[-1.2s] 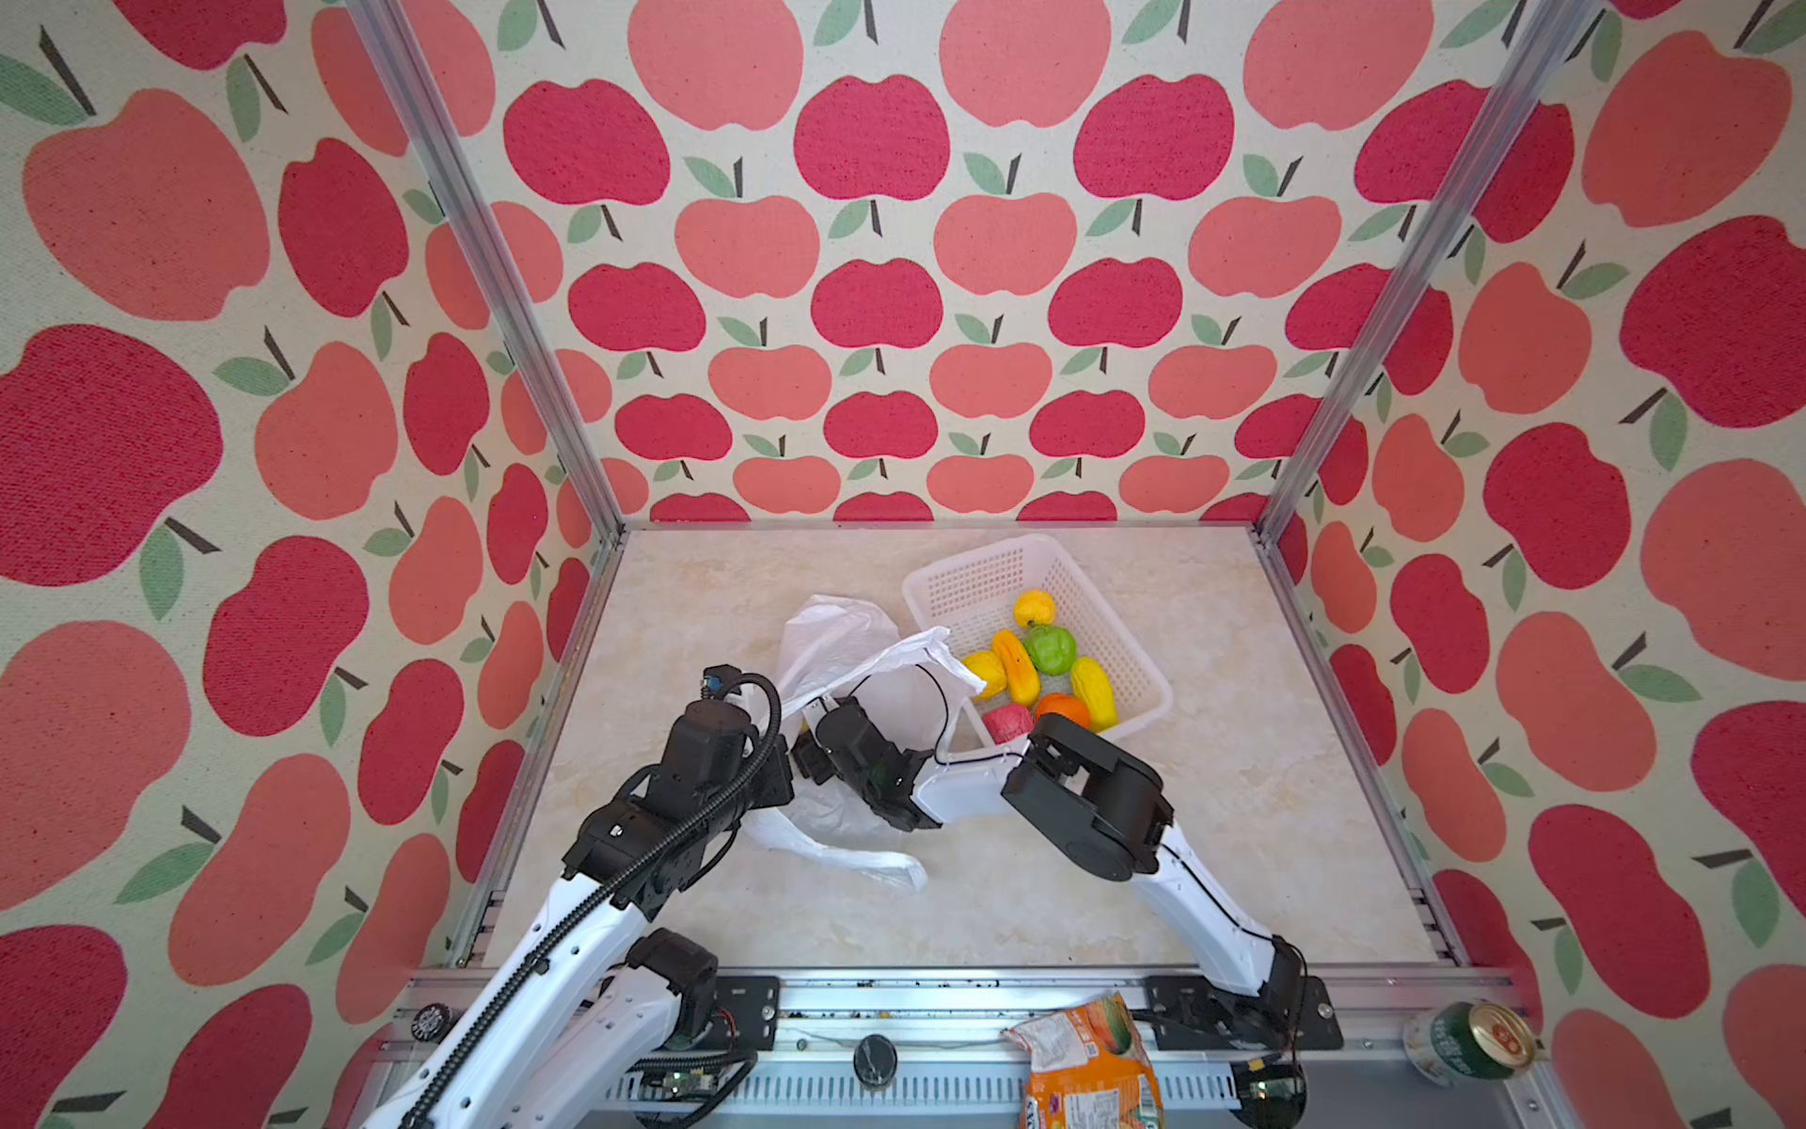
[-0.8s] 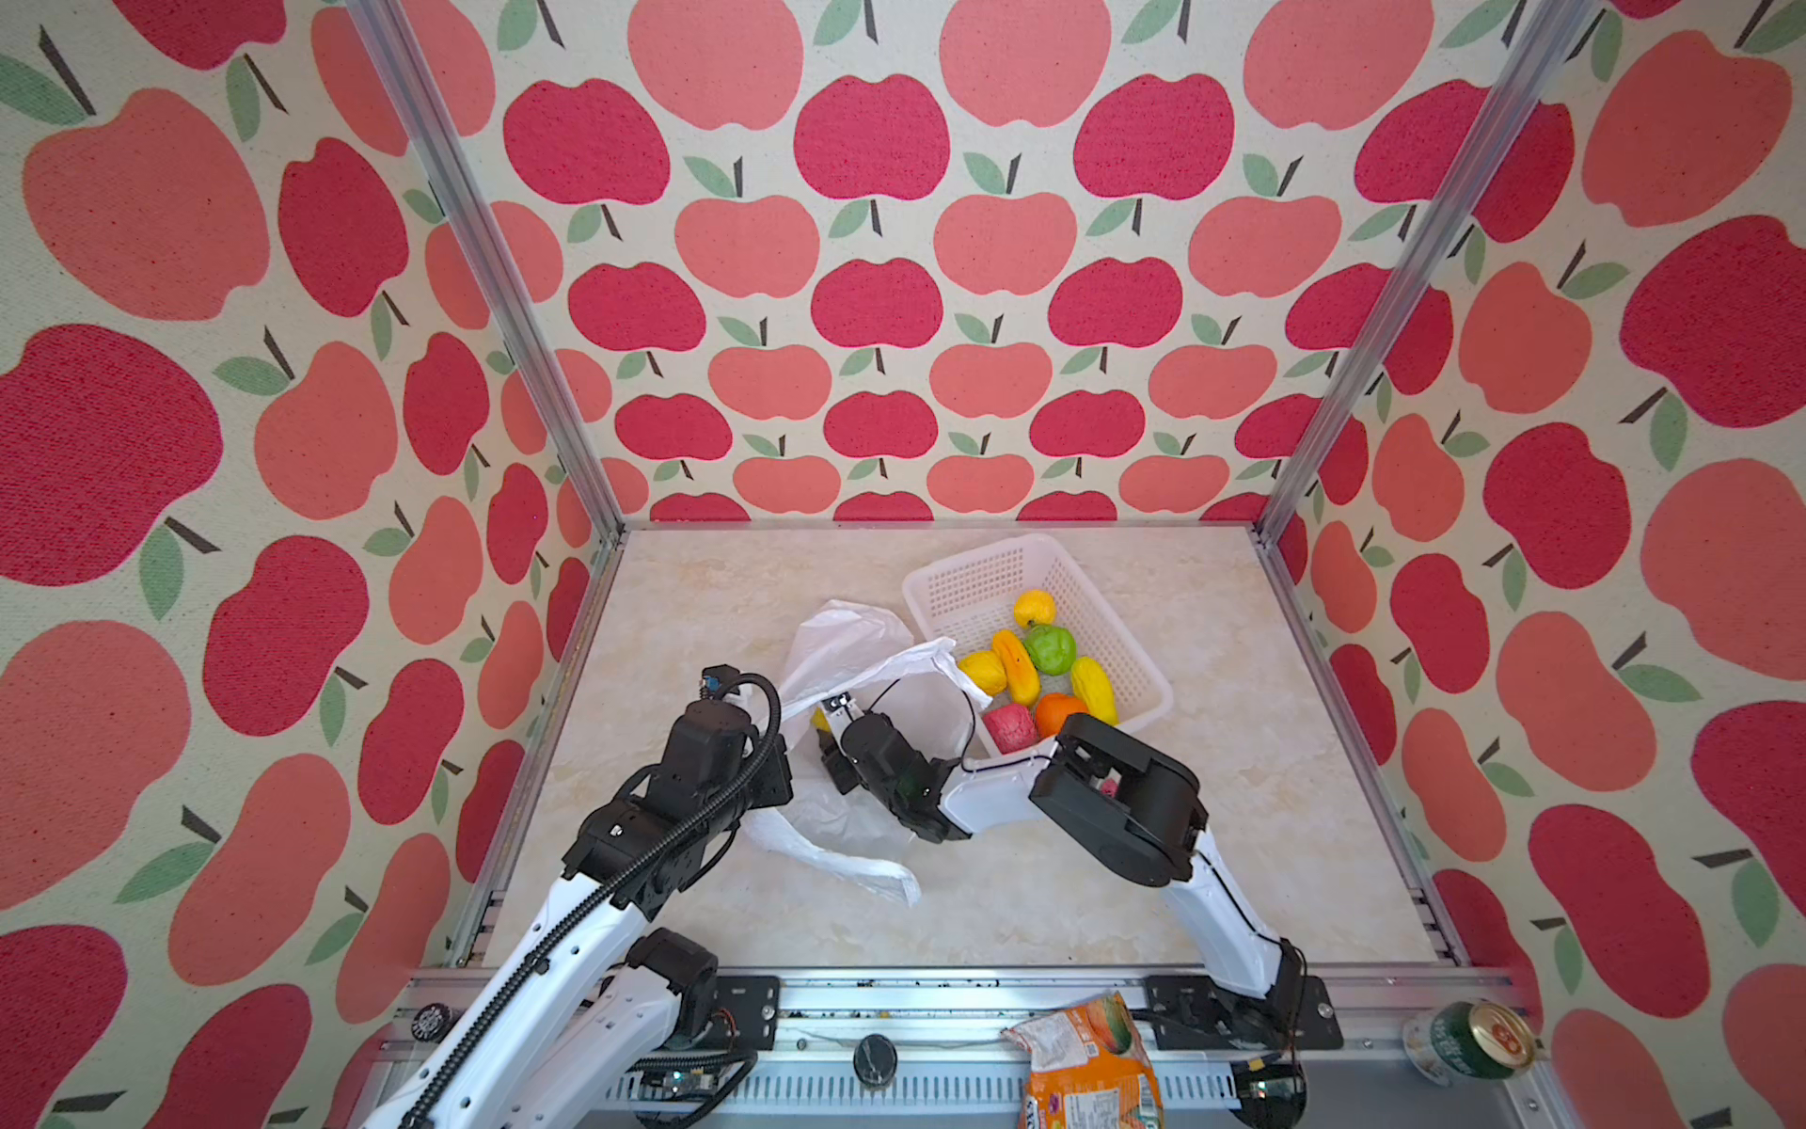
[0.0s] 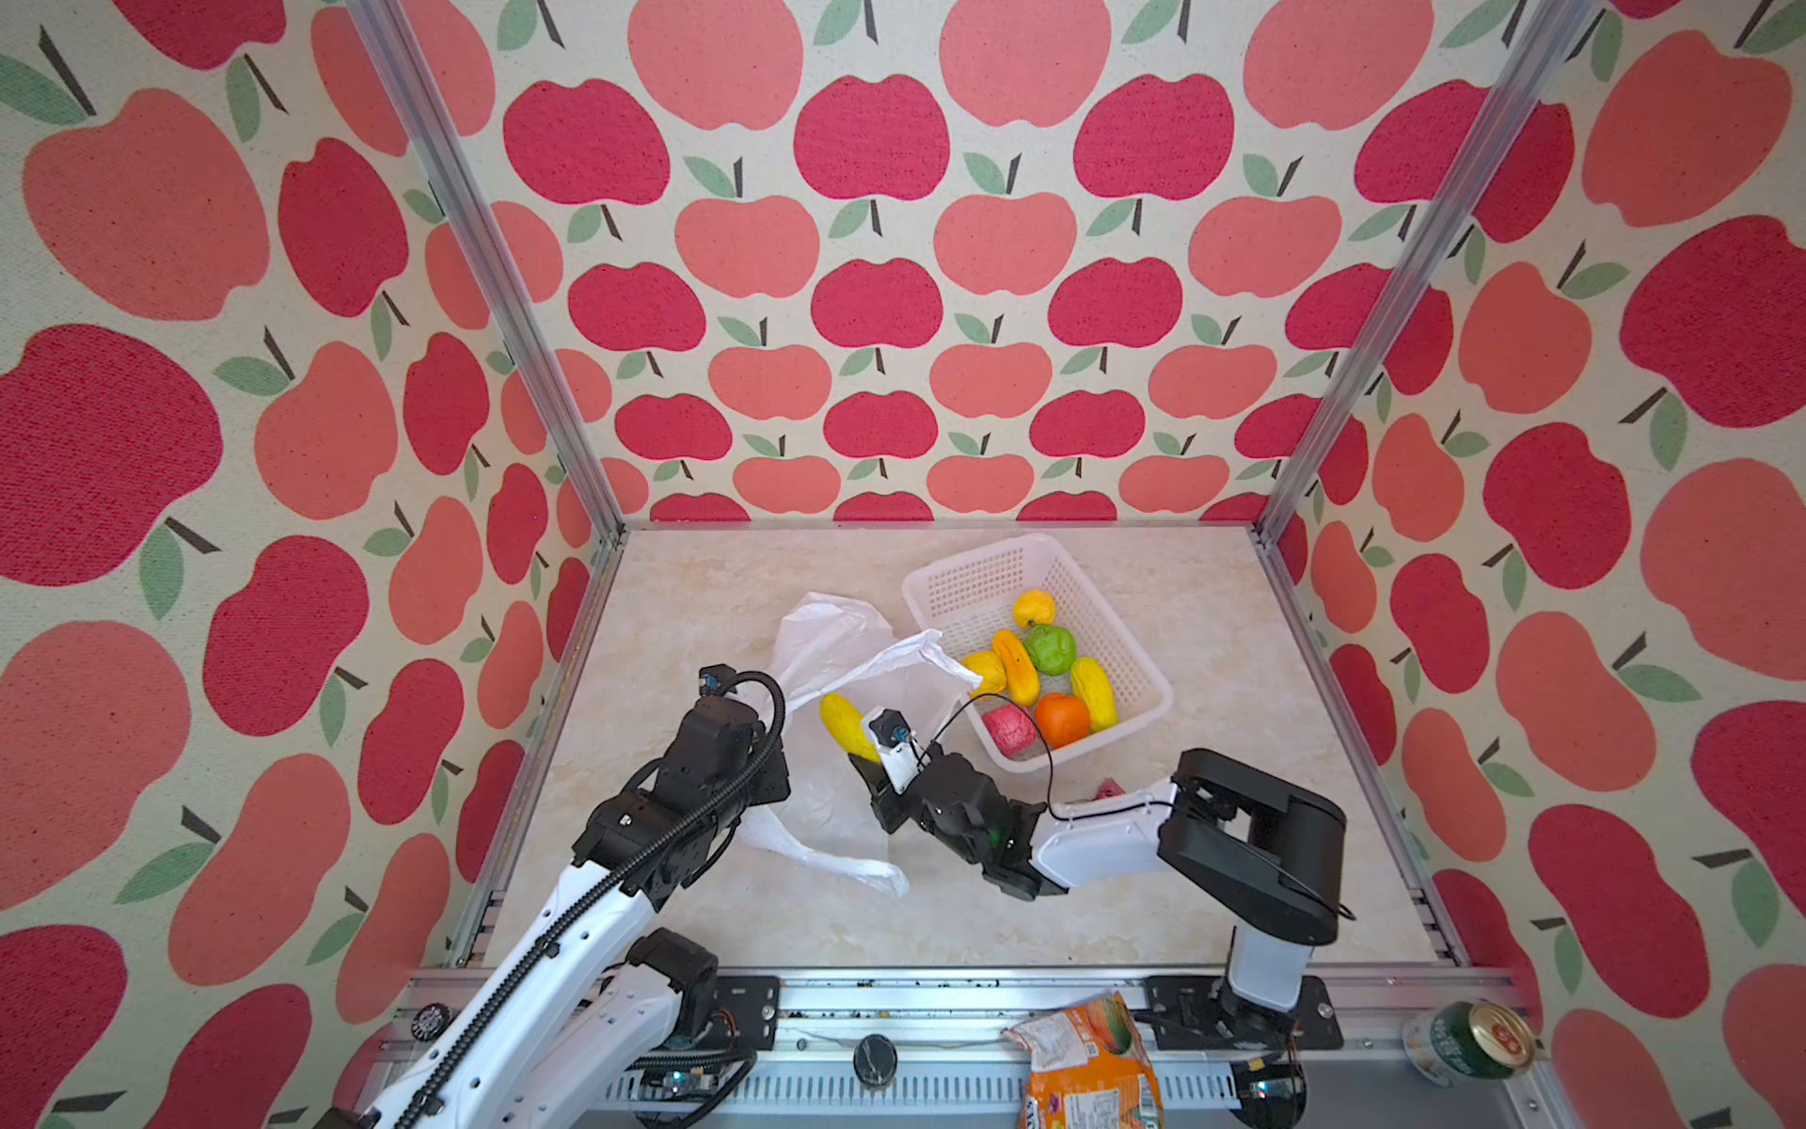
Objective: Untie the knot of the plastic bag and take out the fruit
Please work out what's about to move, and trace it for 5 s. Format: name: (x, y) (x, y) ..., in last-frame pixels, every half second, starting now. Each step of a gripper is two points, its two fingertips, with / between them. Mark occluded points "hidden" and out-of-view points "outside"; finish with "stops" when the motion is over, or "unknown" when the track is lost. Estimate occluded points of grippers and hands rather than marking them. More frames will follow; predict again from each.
white plastic bag: (852, 731) (848, 700) (835, 672) (814, 648) (803, 641) (795, 640) stops
long yellow fruit: (849, 728) (959, 676) (1024, 633) (1042, 600) (1013, 591) (1027, 599) (1027, 608) (1025, 606) (1024, 604) (1022, 604) (1009, 598)
left gripper: (773, 737)/(782, 742) (769, 712)/(778, 717) (765, 690)/(774, 695) (762, 673)/(771, 676) (765, 666)/(773, 669) (762, 662)/(774, 666) (746, 634)/(778, 644) (655, 685)/(706, 688) (624, 742)/(677, 747) (653, 719)/(701, 724) (663, 710)/(710, 718)
right gripper: (849, 759)/(875, 737) (951, 709)/(986, 694) (1013, 663)/(1047, 649) (1031, 624)/(1056, 604) (1001, 608)/(1026, 587) (997, 619)/(1018, 587) (1025, 623)/(1032, 589) (1097, 653)/(1100, 606) (1144, 720)/(1146, 675) (1167, 733)/(1175, 696) (1156, 711)/(1173, 672)

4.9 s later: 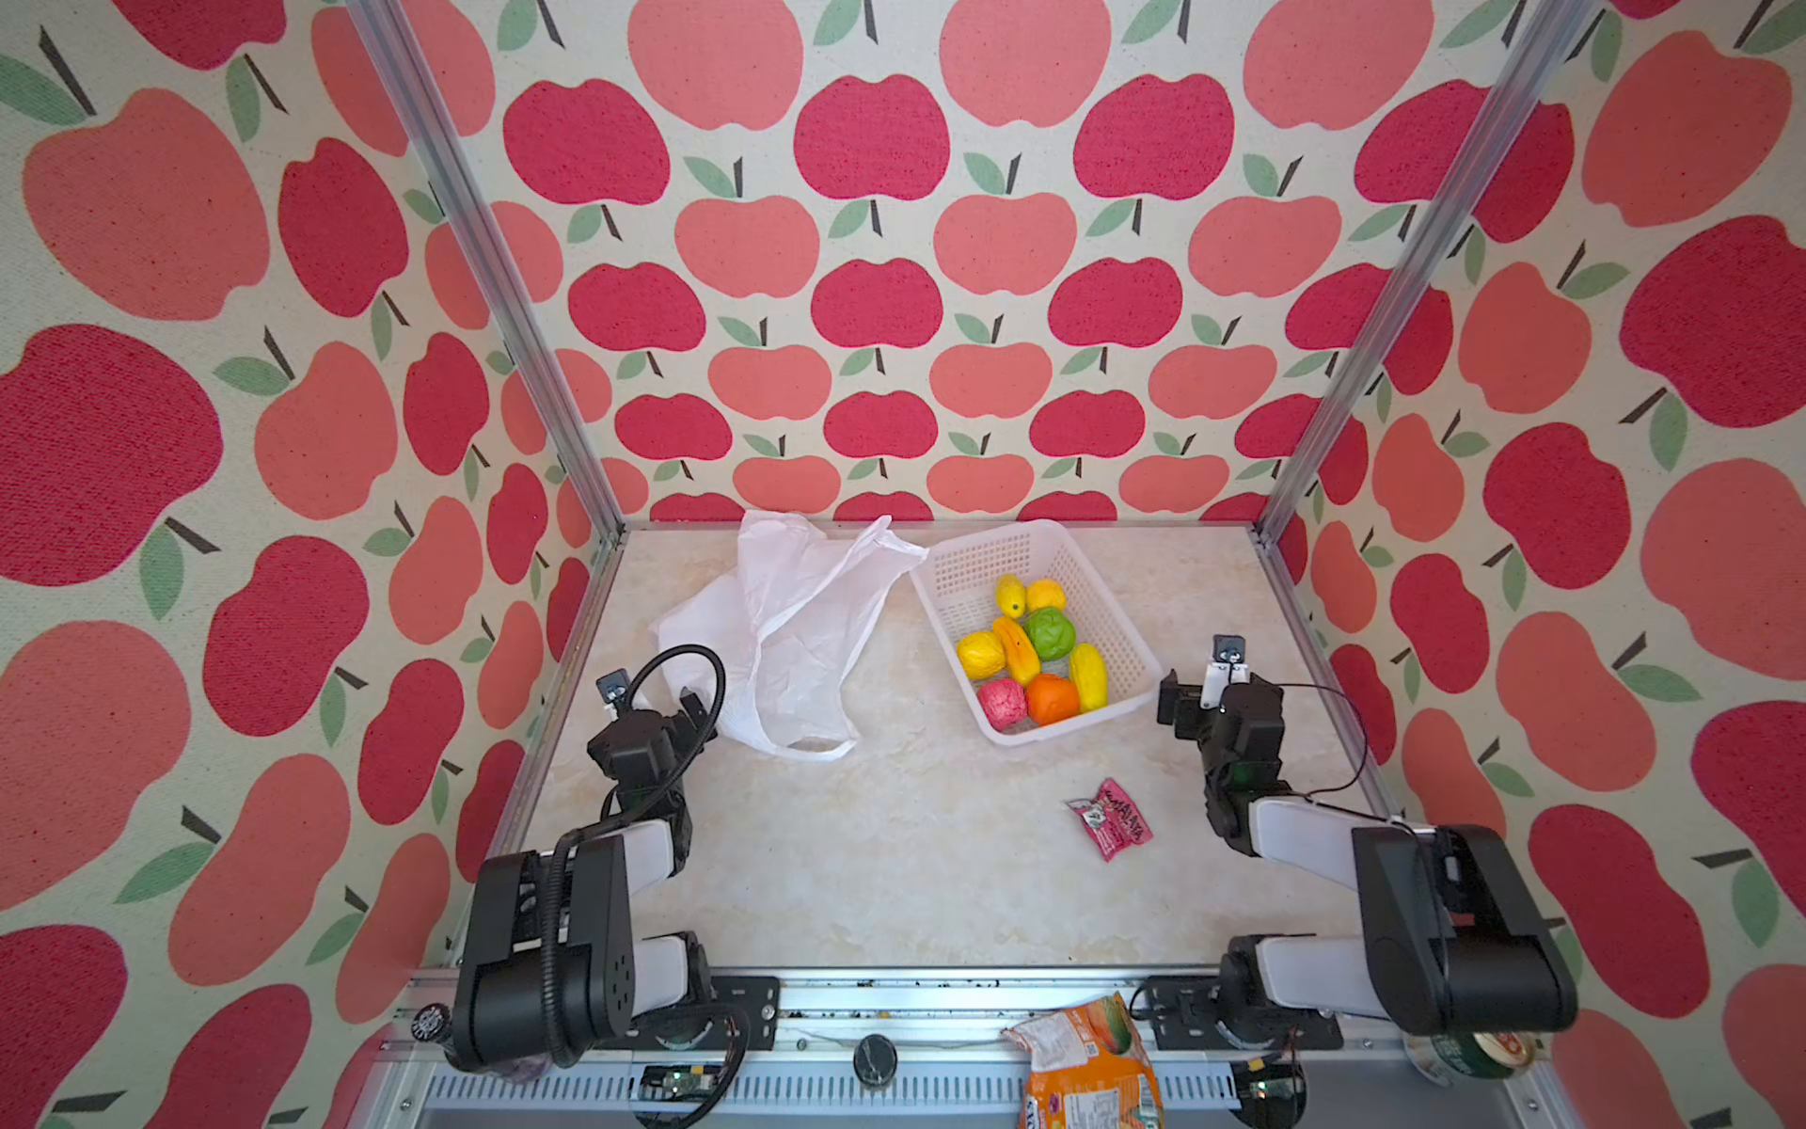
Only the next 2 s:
left gripper: (660, 711)/(708, 720) (678, 701)/(724, 710) (691, 675)/(736, 683) stops

